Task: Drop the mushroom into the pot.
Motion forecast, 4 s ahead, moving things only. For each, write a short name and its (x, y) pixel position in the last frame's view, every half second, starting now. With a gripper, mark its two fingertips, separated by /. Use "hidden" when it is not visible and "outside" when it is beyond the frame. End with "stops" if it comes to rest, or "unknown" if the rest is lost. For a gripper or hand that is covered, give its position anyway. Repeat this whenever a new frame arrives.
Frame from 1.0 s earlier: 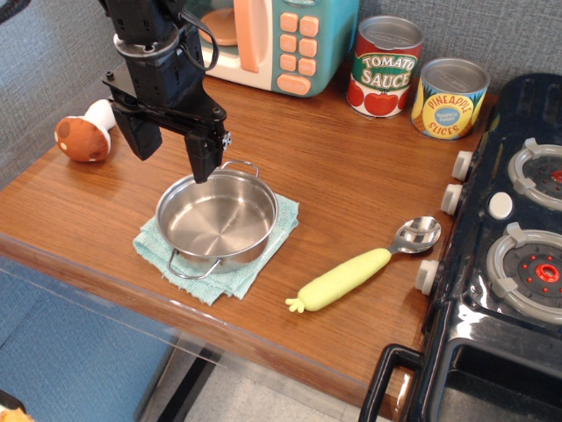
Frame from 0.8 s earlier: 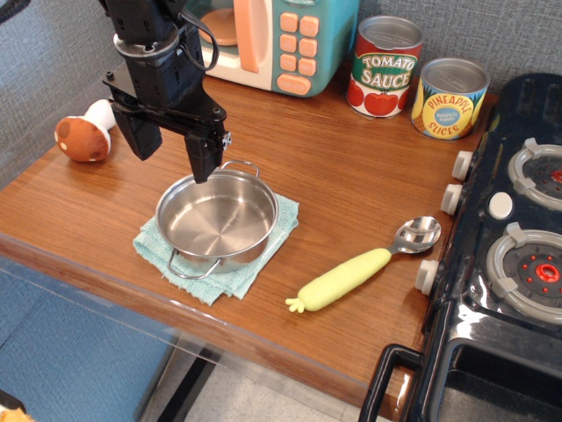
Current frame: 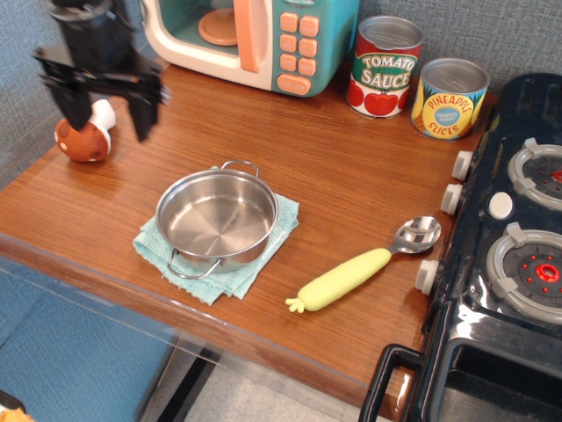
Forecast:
brown and white plush mushroom: (87, 134) (87, 134) (87, 134) (88, 134) (90, 134) (137, 101) (209, 123) (206, 165) (204, 207)
black robot gripper: (79, 127)/(142, 140) (32, 123)/(96, 130) (35, 112)/(95, 119) (48, 131)/(101, 137) (64, 151)/(107, 157) (108, 117)/(152, 128) (175, 137)/(218, 156) (175, 147)/(225, 170) (175, 157)/(232, 185)

